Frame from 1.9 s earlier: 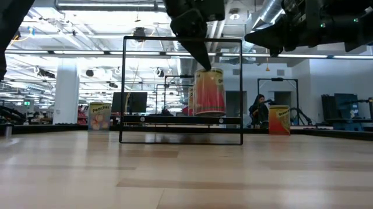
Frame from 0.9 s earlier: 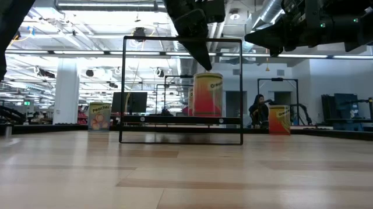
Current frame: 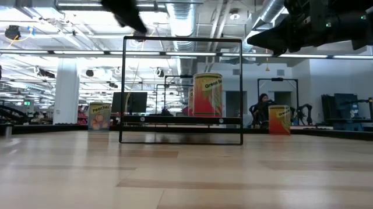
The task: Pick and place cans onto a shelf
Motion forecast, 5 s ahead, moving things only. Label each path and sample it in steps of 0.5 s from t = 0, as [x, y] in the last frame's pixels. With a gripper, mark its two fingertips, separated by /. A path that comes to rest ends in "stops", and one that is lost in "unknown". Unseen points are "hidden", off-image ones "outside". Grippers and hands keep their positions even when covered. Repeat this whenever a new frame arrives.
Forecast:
green beans can: [279, 120] [279, 120] [279, 120] [279, 120] [279, 120] [279, 120] [279, 120] [280, 120] [280, 120] [273, 95] [234, 45]
robot's left gripper: [146, 29]/[146, 29] [131, 32]/[131, 32] [127, 56]/[127, 56] [129, 65]/[129, 65] [137, 69]/[137, 69] [146, 69]/[146, 69] [149, 72]/[149, 72] [150, 73]/[150, 73] [150, 76]/[150, 76] [149, 76]/[149, 76] [148, 79]/[148, 79]
robot's right gripper: [247, 39]/[247, 39] [249, 54]/[249, 54] [252, 75]/[252, 75] [257, 83]/[257, 83] [264, 82]/[264, 82] [263, 84]/[263, 84] [270, 93]/[271, 94] [264, 103]/[270, 102] [268, 112]/[272, 111] [271, 91]/[271, 91] [233, 18]/[233, 18]

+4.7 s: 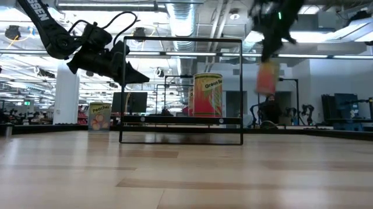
green beans can: [268, 78] [211, 22] [172, 49] [165, 74] [168, 85] [168, 88] [167, 88] [171, 93] stops
robot's right gripper: [260, 64]/[260, 64] [210, 4]/[210, 4] [169, 26]/[169, 26] [158, 53]/[158, 53] [160, 66]/[161, 66] [159, 66]/[160, 66] [158, 65]/[158, 65] [160, 73]/[160, 73] [159, 72]/[159, 73] [159, 73]/[161, 74] [164, 74]/[166, 75]

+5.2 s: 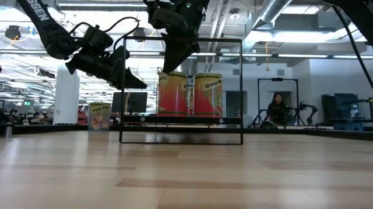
robot's left gripper: [146, 84]/[146, 84] [146, 85]/[146, 85] [146, 85]/[146, 85] [146, 85]/[146, 85] [146, 85]/[146, 85] [137, 69]/[137, 69] [105, 17]/[105, 17] [31, 29]/[30, 29] outside outside outside
robot's right gripper: [164, 73]/[166, 74] [163, 69]/[167, 71] [188, 22]/[188, 24] [203, 20]/[203, 20] [231, 41]/[231, 41] [246, 70]/[246, 70] stops

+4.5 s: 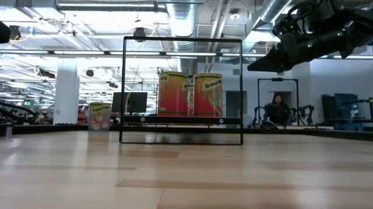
teal can: hidden hidden hidden hidden hidden hidden hidden hidden [42, 2] [142, 10] hidden
robot's left gripper: outside outside outside outside outside outside outside outside outside outside [153, 50]/[153, 50]

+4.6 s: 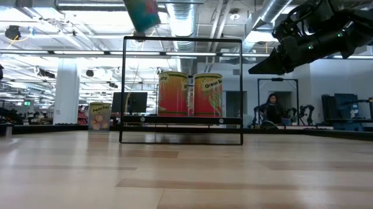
robot's left gripper: outside [158, 61]/[158, 61] [165, 78]/[165, 78] [166, 82]/[166, 82] [166, 82]/[166, 82] [167, 82]/[167, 82] [165, 83]/[165, 83] [167, 85]/[167, 85] [166, 85]/[166, 85] [166, 85]/[167, 85] [164, 90]/[164, 90]

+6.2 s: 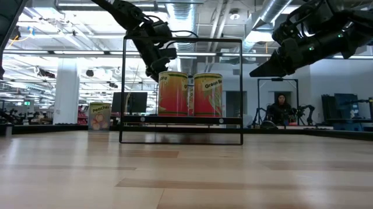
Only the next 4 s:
robot's left gripper: [168, 87]/[168, 87] [173, 94]/[173, 94] [174, 94]/[174, 94] [173, 93]/[173, 93] [175, 83]/[175, 83] [175, 57]/[175, 57] [154, 42]/[154, 42] [154, 39]/[154, 39] [154, 32]/[154, 32]
robot's right gripper: [249, 74]/[249, 74] [249, 75]/[249, 75] [249, 75]/[249, 75] [249, 75]/[249, 75] [250, 75]/[250, 75] [246, 65]/[246, 66] [240, 74]/[240, 74] [322, 39]/[322, 39] outside

